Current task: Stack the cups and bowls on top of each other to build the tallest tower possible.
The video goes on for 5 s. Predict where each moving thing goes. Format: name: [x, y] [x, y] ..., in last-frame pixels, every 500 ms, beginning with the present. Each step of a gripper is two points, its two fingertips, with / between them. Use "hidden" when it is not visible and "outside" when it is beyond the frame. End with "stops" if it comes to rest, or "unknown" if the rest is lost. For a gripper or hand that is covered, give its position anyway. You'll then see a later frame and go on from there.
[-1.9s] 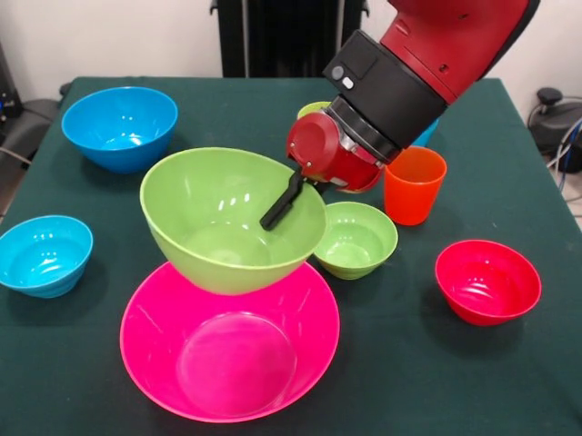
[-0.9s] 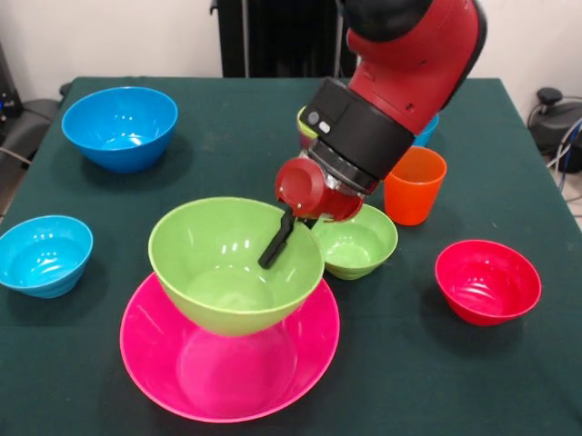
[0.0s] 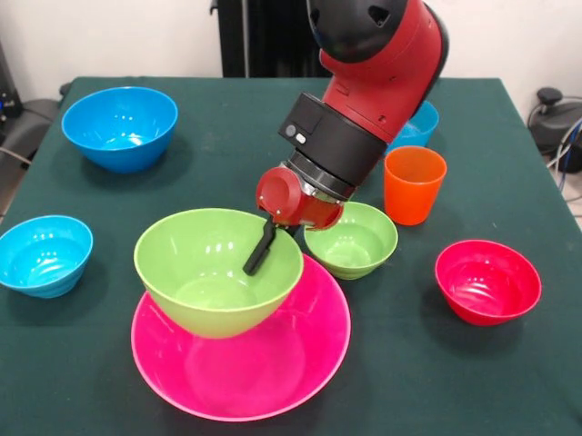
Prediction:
large green bowl: [218, 272] [216, 270] [220, 281] [220, 295] [222, 296] [221, 298] [217, 299] [214, 302] [212, 305] [213, 308] [232, 317]
large pink bowl: [241, 333] [239, 329] [236, 322] [230, 311] [230, 310] [229, 309] [225, 311] [221, 313] [220, 314] [218, 315] [235, 319]
gripper: [258, 273]/[258, 273] [256, 270]/[256, 270] [263, 279]/[263, 279] [267, 293]/[267, 293] [272, 295]/[272, 295] [272, 295]/[272, 295] [269, 297]/[269, 297] [267, 300]/[267, 300] [267, 302]/[267, 302] [267, 303]/[267, 303] [274, 304]/[245, 303]

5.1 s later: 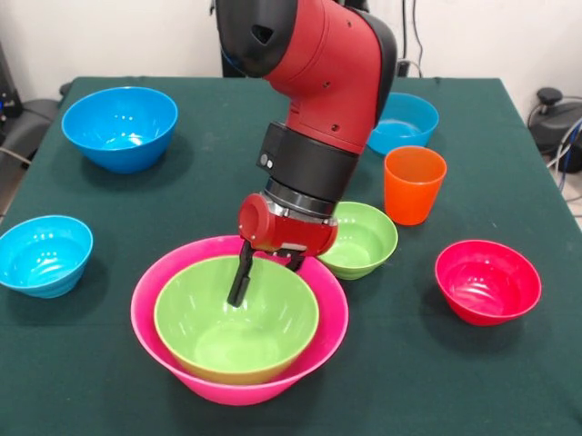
large green bowl: [236, 320] [235, 320] [227, 321] [255, 294] stops
large pink bowl: [239, 320] [238, 319] [234, 315] [260, 290] stops
gripper: [274, 305]/[245, 303] [276, 306]/[246, 304] [278, 299]/[246, 296] [290, 230]/[258, 222] [313, 179]/[281, 169] [323, 158]/[290, 146] [329, 132]/[296, 118] [337, 124]/[303, 109] [344, 109]/[308, 93] [345, 103]/[308, 88] [266, 65]/[226, 45]

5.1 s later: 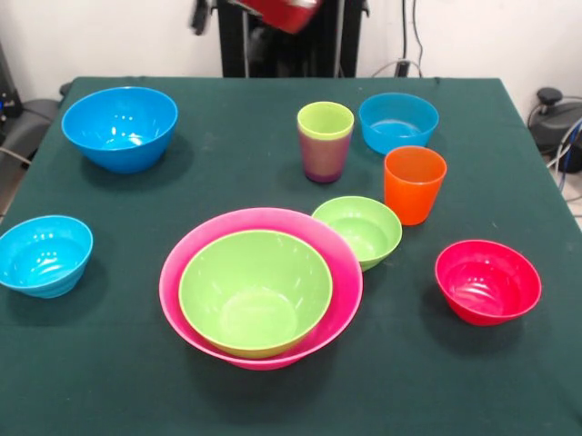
gripper: [248, 58]/[208, 39] [188, 50]/[146, 30] [201, 59]/[160, 43] [222, 110]/[182, 97] [247, 123]/[210, 113] [246, 110]/[208, 100] [233, 122]/[195, 112] [245, 143]/[207, 134] [267, 140]/[228, 135] [281, 133]/[241, 132] [273, 135]/[232, 135]

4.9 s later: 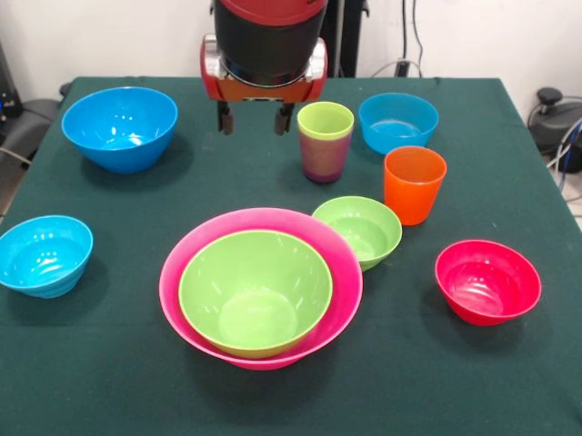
gripper: [277, 133]/[236, 133] [273, 146]/[233, 151] [280, 145]/[242, 156] [296, 133]/[259, 149] [273, 106]/[233, 120] [224, 85]/[178, 97] [180, 54]/[131, 65] [143, 7]/[93, 16] outside outside outside

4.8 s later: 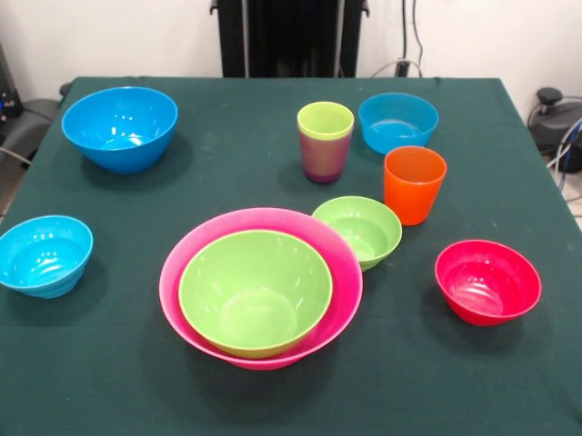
gripper: outside outside outside [182, 3]/[149, 12] [177, 11]/[145, 20] [174, 39]/[144, 48] [182, 62]/[154, 71] [196, 71]/[169, 81] [207, 79]/[182, 90] [206, 90]/[182, 101] [198, 71]/[172, 81]

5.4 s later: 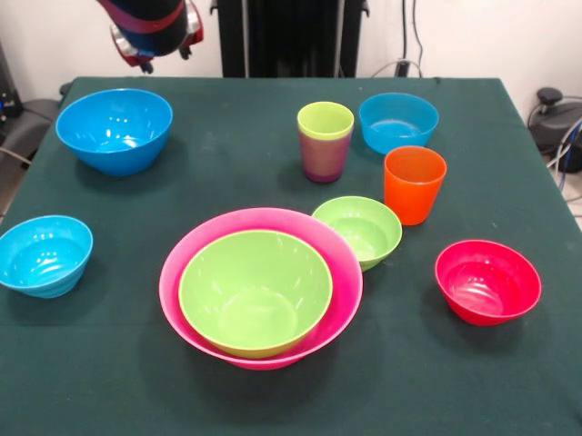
gripper: [186, 59]/[159, 70] [172, 72]/[144, 81] [154, 102]/[125, 110] [155, 103]/[126, 111] [157, 100]/[127, 108] [158, 99]/[129, 107] [158, 93]/[129, 102] [164, 85]/[135, 93] [167, 84]/[138, 93] [168, 84]/[139, 93] [173, 85]/[145, 94]

